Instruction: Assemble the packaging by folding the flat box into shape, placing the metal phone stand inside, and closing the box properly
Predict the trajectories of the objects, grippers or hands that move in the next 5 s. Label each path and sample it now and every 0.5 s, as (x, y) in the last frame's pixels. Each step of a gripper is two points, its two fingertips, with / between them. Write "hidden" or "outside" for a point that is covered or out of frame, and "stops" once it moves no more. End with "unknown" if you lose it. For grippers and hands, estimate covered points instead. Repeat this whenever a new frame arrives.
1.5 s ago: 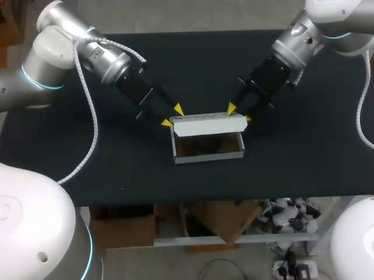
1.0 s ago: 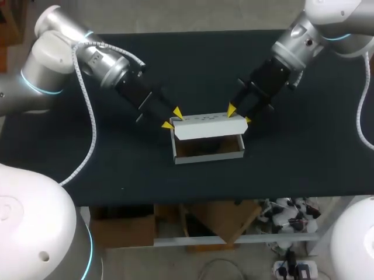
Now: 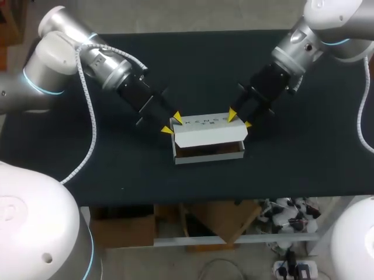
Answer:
left gripper: (174, 134)/(182, 125) (174, 134)/(183, 125) (174, 135)/(183, 126) (174, 136)/(183, 127) (174, 136)/(183, 127) (174, 136)/(183, 128) (172, 137)/(182, 128) (170, 133)/(180, 123) (167, 129)/(186, 117) (167, 126)/(194, 114) (171, 124)/(198, 119)

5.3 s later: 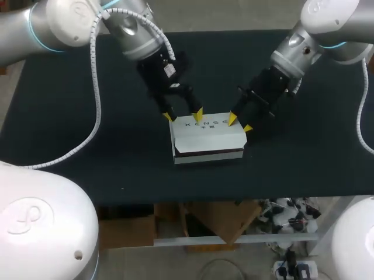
left gripper: (173, 122)/(198, 123) (181, 116)/(198, 131) (183, 119)/(198, 135) (186, 123)/(198, 140) (189, 126)/(198, 145) (188, 129)/(196, 147) (189, 131)/(195, 150) (189, 131)/(196, 151) (190, 130)/(196, 150) (191, 129)/(196, 147) (192, 129)/(197, 145)

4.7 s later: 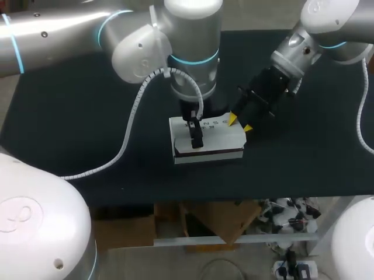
left gripper: (192, 129)/(197, 146) (193, 129)/(197, 145) (194, 129)/(197, 143) (195, 129)/(198, 142) (195, 130)/(198, 143) (196, 131)/(198, 144) (196, 132)/(199, 145) (196, 134)/(199, 148) (197, 136)/(199, 150) stops
right gripper: (228, 126)/(241, 132) (228, 126)/(241, 132) (228, 126)/(241, 132) (228, 126)/(241, 132) (229, 126)/(241, 133) (230, 127)/(242, 133) (231, 127)/(243, 134) (232, 127)/(243, 135) (233, 126)/(243, 135) (236, 127)/(242, 131) (238, 129)/(241, 131)

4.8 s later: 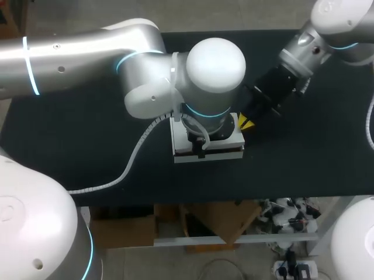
left gripper: (198, 137)/(200, 150) (198, 137)/(200, 151) (198, 137)/(200, 151) (198, 137)/(200, 151) (198, 137)/(200, 151) (197, 137)/(200, 151) (196, 139)/(199, 152) (194, 139)/(197, 153) (193, 139)/(196, 154) (191, 139)/(194, 154) (185, 138)/(189, 153)
right gripper: (238, 128)/(241, 129) (238, 132)/(240, 133) (238, 136)/(240, 137) (237, 139)/(239, 140) stops

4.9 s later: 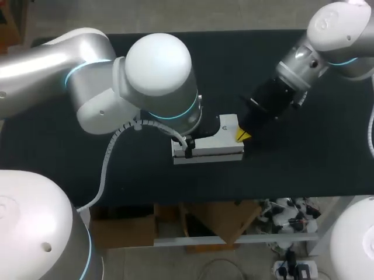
left gripper: (186, 138)/(190, 153) (181, 137)/(185, 151) (176, 135)/(180, 149) (176, 137)/(180, 152) (177, 137)/(180, 152) (178, 139)/(181, 152) (178, 141)/(181, 152) (178, 144)/(181, 153) (178, 147)/(181, 154) (178, 148)/(181, 154) (177, 139)/(185, 154)
right gripper: (236, 140)/(238, 141) (236, 140)/(238, 141) (236, 140)/(238, 141) (236, 141)/(238, 142) (236, 143)/(238, 144) (236, 143)/(237, 144) (235, 141)/(237, 142) (234, 142)/(236, 143) (234, 144)/(236, 145) (235, 143)/(238, 145) (238, 128)/(246, 135)

